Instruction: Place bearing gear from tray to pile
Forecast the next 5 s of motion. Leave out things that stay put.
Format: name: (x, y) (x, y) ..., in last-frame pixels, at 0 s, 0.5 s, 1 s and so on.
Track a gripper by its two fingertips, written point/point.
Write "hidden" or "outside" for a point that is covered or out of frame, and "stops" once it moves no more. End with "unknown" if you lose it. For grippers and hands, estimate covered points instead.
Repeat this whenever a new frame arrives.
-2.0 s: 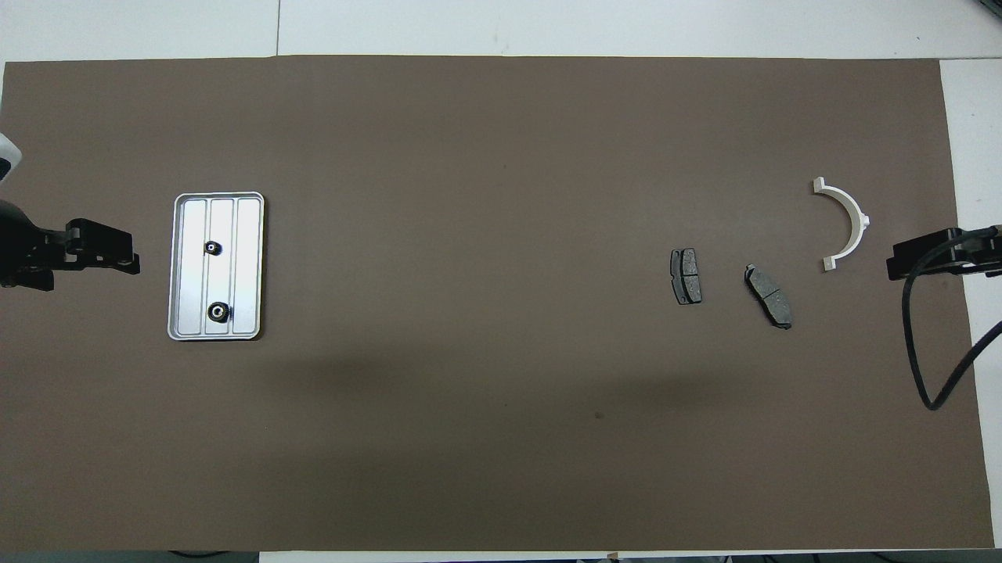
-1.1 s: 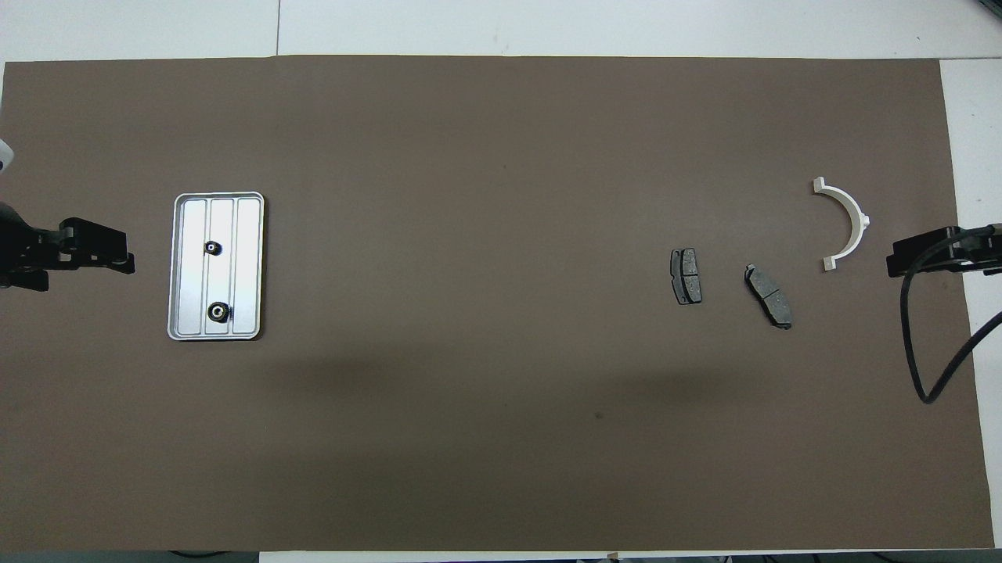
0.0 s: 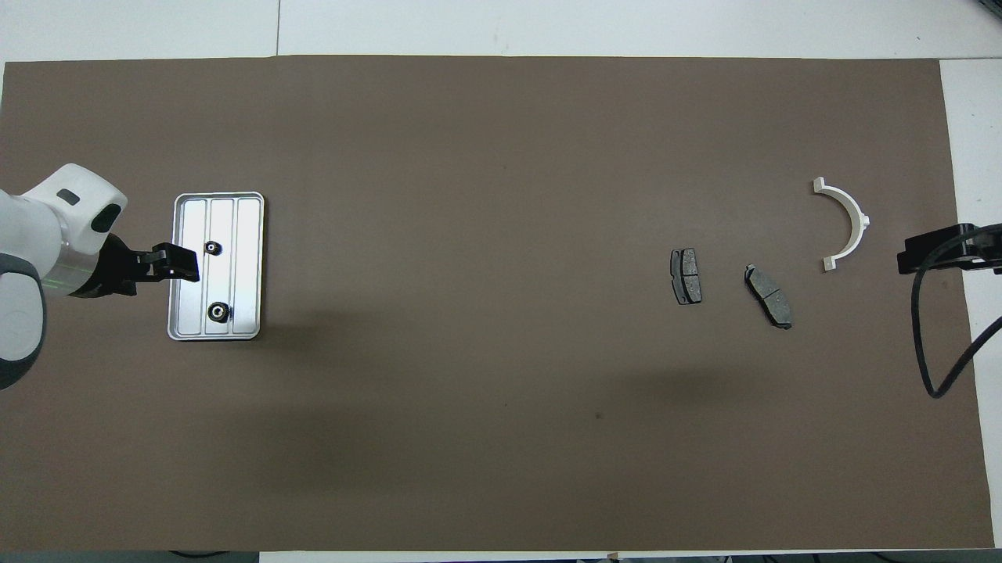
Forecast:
larger black bearing gear: (218, 313) (218, 313) (218, 313) (218, 313) (218, 313) (218, 313) (218, 310) (255, 292) (351, 263) hidden hidden
robot's left gripper: (188, 271)/(128, 285) (211, 292)/(163, 304) (227, 298)/(186, 307) (230, 299)/(190, 309) (230, 302)/(196, 310) (232, 306)/(198, 313) (229, 306)/(208, 311) (242, 275)/(220, 281) (389, 252)/(369, 262) (500, 261)/(482, 271) (529, 274)/(512, 284)
robot's right gripper: (996, 263)/(906, 263) (990, 265)/(901, 265) (983, 266)/(896, 266) (980, 262)/(893, 264) (965, 252)/(880, 256) (947, 249)/(863, 255) (936, 248)/(853, 255) (942, 248)/(859, 254) (965, 247)/(881, 254) (955, 241)/(874, 249) (925, 230)/(850, 237)

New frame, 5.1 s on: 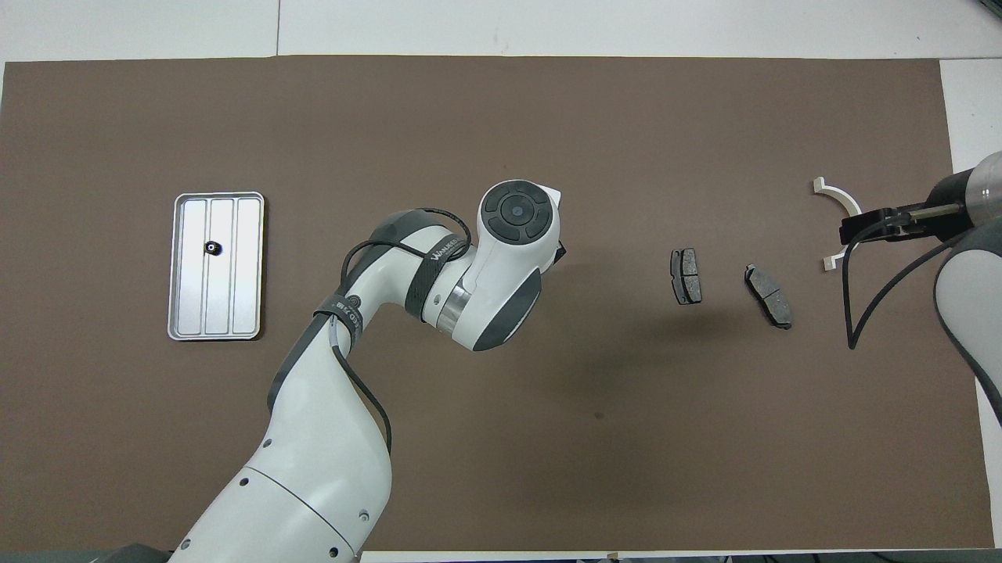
robot's left gripper: (528, 273)/(511, 282) (527, 275)/(509, 285) (520, 253)/(474, 282) (368, 237)/(314, 262) (264, 244)/(214, 259) (237, 251)/(197, 261) (200, 244)/(160, 255) (209, 242)/(169, 252) (217, 246)/(178, 255) (222, 242)/(183, 252) (225, 243)/(196, 251)
robot's right gripper: (921, 227)/(846, 234) (903, 219)/(831, 226) (886, 204)/(817, 212) (753, 181)/(690, 185) (606, 230)/(546, 229) (557, 253)/(501, 252) (550, 262)/(496, 261) (551, 270)/(498, 270) (538, 280)/(489, 280) (526, 278)/(506, 277) (622, 210)/(601, 210)

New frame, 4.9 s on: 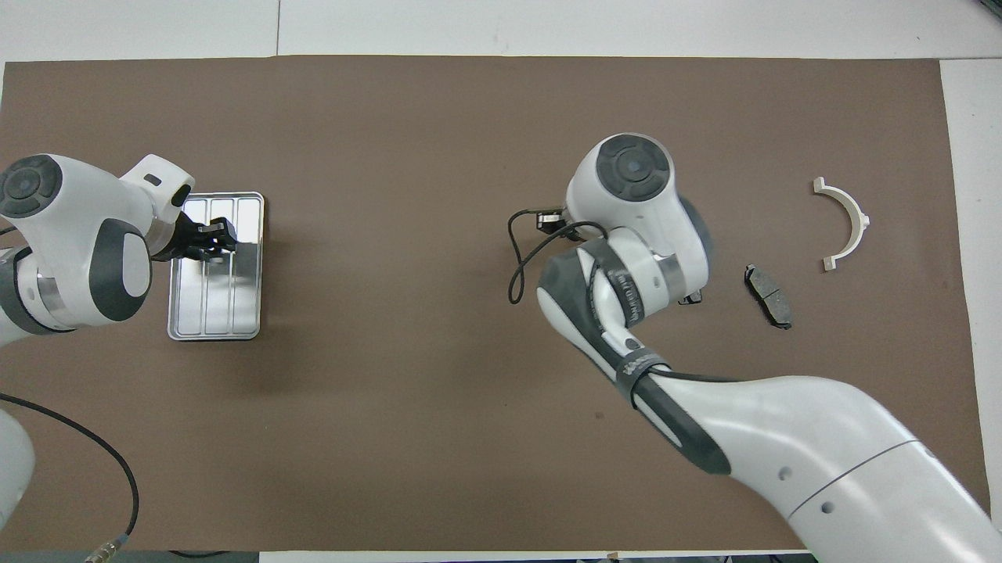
smaller black bearing gear: (213, 247) (213, 247) (210, 246) (283, 236) hidden hidden hidden hidden hidden hidden hidden
robot's left gripper: (227, 243)/(193, 251) (221, 244)/(202, 249) (219, 241)/(206, 245) (297, 229)/(283, 235) (386, 239)/(373, 247) (480, 265)/(468, 274) (510, 267)/(498, 275) (518, 279)/(507, 287) (517, 280)/(506, 288) (519, 279)/(508, 287) (525, 275)/(496, 295)
robot's right gripper: (584, 232)/(563, 231) (746, 170)/(724, 174) (801, 183)/(781, 189) (780, 208)/(762, 215) (776, 219)/(758, 225) (800, 192)/(747, 209) (805, 179)/(751, 197) (804, 181)/(750, 199) stops

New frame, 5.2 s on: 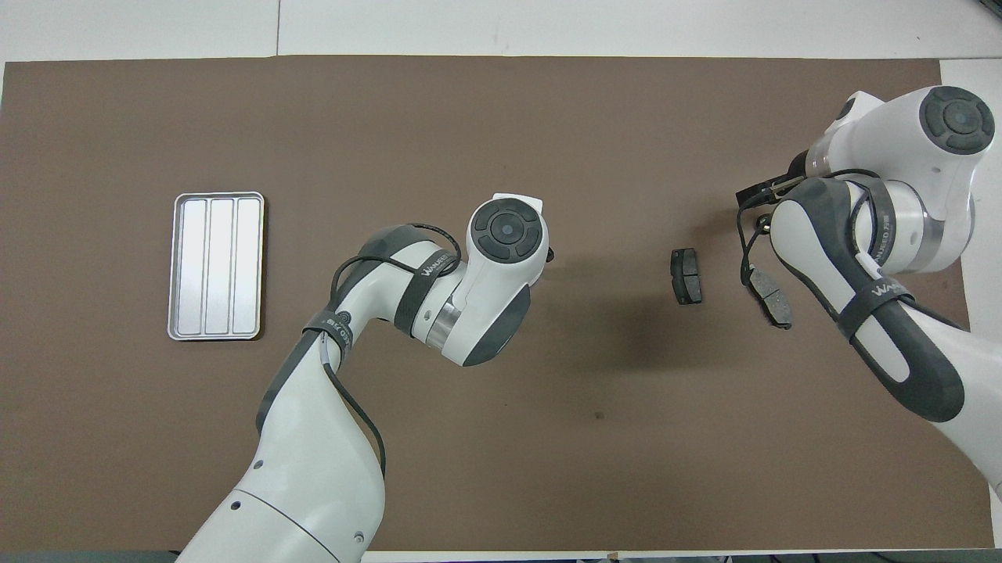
robot's left gripper: (528, 268)/(485, 299) (474, 230)/(428, 270) (350, 215)/(289, 260) (197, 265)/(122, 304) (153, 281)/(69, 317) (109, 277)/(21, 309) (82, 262)/outside (102, 263)/(12, 291) stops
robot's right gripper: (798, 186)/(745, 201) (715, 195)/(658, 201) (632, 238)/(575, 235) (561, 288)/(502, 289) (545, 289)/(488, 296) (547, 281)/(493, 287) (542, 283)/(491, 289) (526, 286)/(505, 289) (560, 253)/(546, 254) (709, 191)/(695, 194) (741, 212)/(727, 217)

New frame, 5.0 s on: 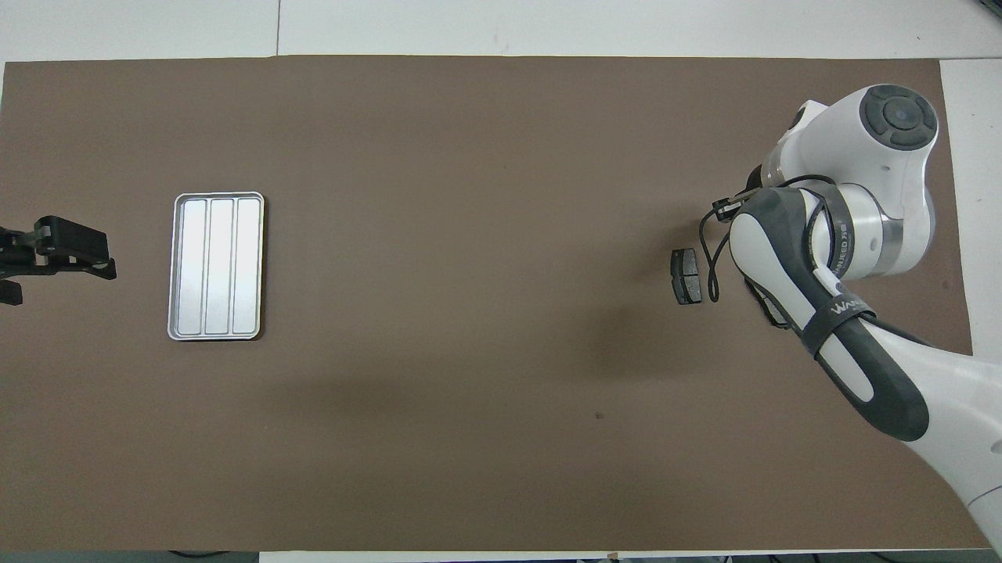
robot's right gripper: (740, 211)/(727, 215) (734, 225)/(721, 229) (732, 231)/(719, 235) (752, 220)/(712, 233) (811, 182)/(748, 195) (911, 212)/(832, 224) (947, 241)/(862, 249) (911, 238)/(824, 246) (941, 227)/(851, 234) (967, 250)/(877, 255) (994, 253)/(903, 253)

